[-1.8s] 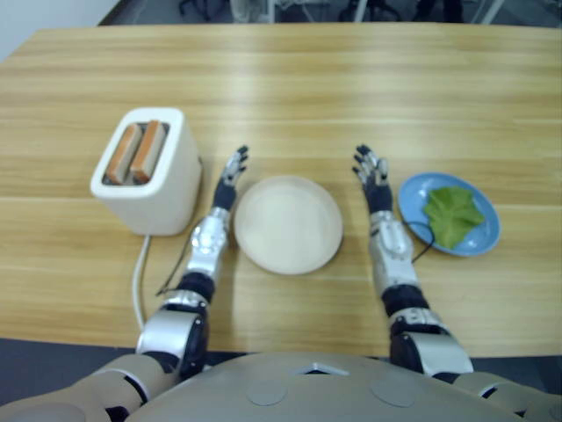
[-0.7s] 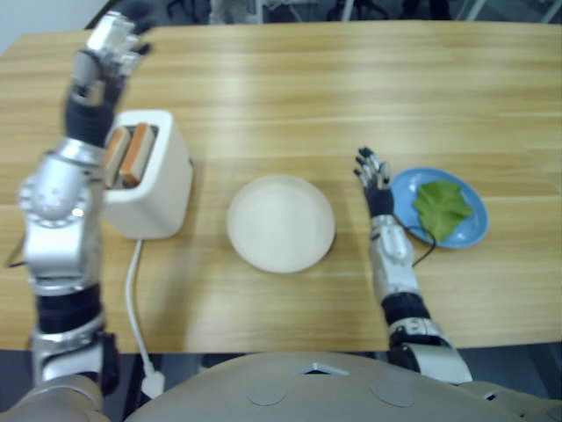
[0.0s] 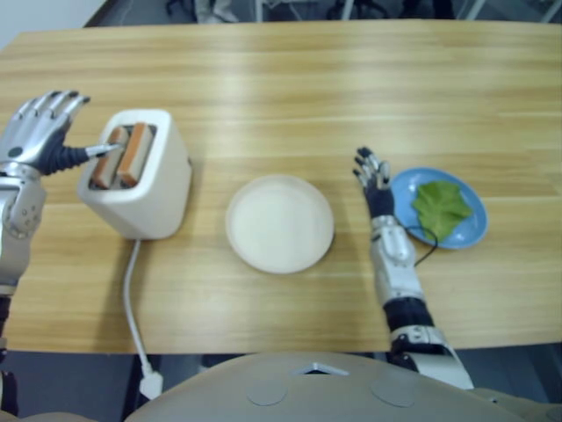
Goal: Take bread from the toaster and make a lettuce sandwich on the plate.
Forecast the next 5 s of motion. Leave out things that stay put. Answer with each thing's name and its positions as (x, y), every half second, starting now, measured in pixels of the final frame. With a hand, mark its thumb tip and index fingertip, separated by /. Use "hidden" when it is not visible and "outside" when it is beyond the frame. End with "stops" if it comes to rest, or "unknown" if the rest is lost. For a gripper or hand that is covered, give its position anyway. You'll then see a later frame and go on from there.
toast slice: (112, 162) (111, 162) (110, 163) (110, 163) (113, 164) (108, 150) (67, 105) (158, 97) (280, 192) (288, 240) (289, 238)
beige plate: (280, 223) (280, 223) (280, 223) (280, 223) (280, 223) (280, 223) (280, 223) (280, 223) (280, 223) (284, 234) (284, 234)
left robot hand: (121, 146)/(88, 99) (114, 159)/(82, 118) (114, 167)/(87, 126) (116, 171)/(94, 132) (115, 169)/(98, 136) (105, 149)/(90, 125) (56, 96)/(40, 71) (138, 78)/(130, 58) (273, 169)/(278, 156) (286, 216)/(289, 205) (280, 200)/(285, 176)

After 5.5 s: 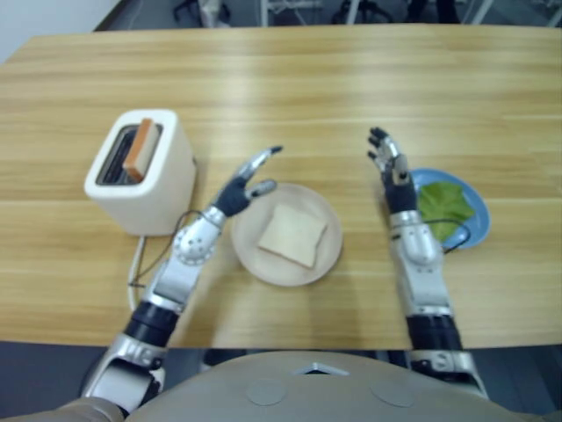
green lettuce leaf: (441, 209) (438, 208) (436, 206) (443, 204) (449, 204) (450, 183) (415, 182) (357, 203) (299, 224) (291, 225) (291, 223)
blue plate: (438, 207) (436, 206) (433, 205) (446, 204) (456, 204) stops
left robot hand: (274, 185)/(281, 148) (252, 181)/(265, 150) (230, 177)/(249, 151) (223, 178)/(244, 155) (225, 181)/(246, 158) (225, 182)/(246, 158) (220, 180)/(241, 156) (211, 177)/(233, 152) (203, 174)/(225, 148) (206, 175)/(228, 151) (210, 177)/(231, 155)
right robot hand: (400, 159)/(376, 130) (408, 182)/(402, 152) (415, 205)/(428, 173) (429, 203)/(439, 179) (437, 196)/(440, 179) (438, 183)/(440, 168) (405, 186)/(406, 172) (349, 205)/(349, 191) (294, 225)/(292, 211) (286, 225)/(283, 211) (286, 223)/(284, 210)

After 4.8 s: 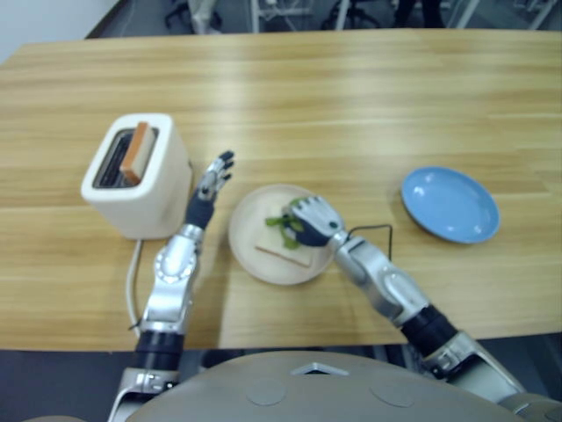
toast slice: (139, 156) (139, 156) (139, 156) (139, 156) (139, 156) (139, 156) (139, 156) (139, 154) (140, 126) (149, 66) (232, 151)
left robot hand: (210, 177)/(231, 154) (210, 178)/(231, 156) (210, 173)/(228, 146) (210, 168)/(225, 136) (201, 160)/(207, 123) (159, 140)/(131, 98) (158, 161)/(126, 130) (152, 164)/(126, 142) (139, 130)/(118, 107) (138, 72)/(108, 36) (221, 141)/(207, 117)
right robot hand: (288, 222)/(285, 209) (283, 224)/(283, 211) (302, 208)/(306, 179) (321, 192)/(329, 147) (341, 177)/(351, 124) (366, 168)/(367, 135) (370, 168)/(371, 139) (368, 172)/(370, 142) (363, 174)/(367, 145) stops

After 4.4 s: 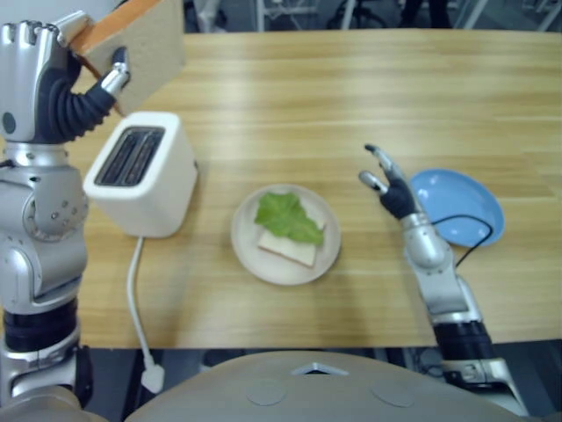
toast slice: (291, 236) (291, 236) (291, 236) (298, 243) (302, 247) (297, 246) (294, 247) (293, 246) (293, 245) stops
toast slice: (133, 49) (215, 134) (298, 219) (303, 227) (305, 231) (301, 232) (298, 234) (298, 232) (299, 230) stops
beige plate: (284, 234) (284, 234) (284, 234) (292, 240) (295, 242) (290, 241) (287, 242) (285, 242) (285, 241) stops
left robot hand: (121, 58)/(89, 19) (204, 127)/(187, 101) (287, 196)/(286, 183) (293, 205)/(290, 192) (295, 210)/(291, 196) (290, 212)/(288, 198) (284, 210)/(283, 192) (275, 193)/(281, 166) (256, 192)/(266, 163) (196, 257)/(205, 246) (208, 299)/(215, 296)
right robot hand: (361, 175)/(366, 146) (363, 175)/(369, 147) (365, 176)/(371, 149) (331, 211)/(330, 167) (307, 248)/(296, 191) (298, 279)/(284, 222) (299, 278)/(292, 225) (313, 244)/(307, 184) (334, 219)/(329, 160) (386, 229)/(378, 211) (374, 271)/(365, 264)

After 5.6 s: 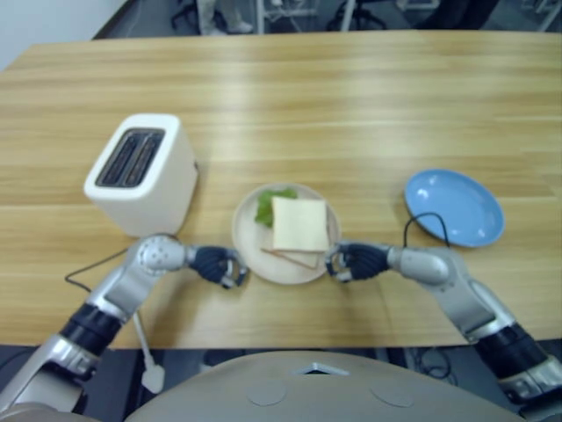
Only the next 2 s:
toast slice: (294, 238) (288, 198) (289, 192) (289, 186) (290, 179)
toast slice: (300, 225) (294, 188) (295, 182) (295, 176) (296, 170)
green lettuce leaf: (286, 213) (284, 178) (285, 172) (286, 166) (286, 160)
beige plate: (286, 234) (284, 193) (285, 186) (285, 180) (285, 173)
left robot hand: (233, 284)/(241, 279) (247, 241)/(254, 236) (230, 214)/(241, 204) (214, 186)/(227, 173) (198, 159)/(214, 142)
right robot hand: (337, 276)/(330, 270) (331, 229)/(325, 224) (348, 207)/(337, 199) (365, 185)/(348, 174) (382, 164)/(360, 149)

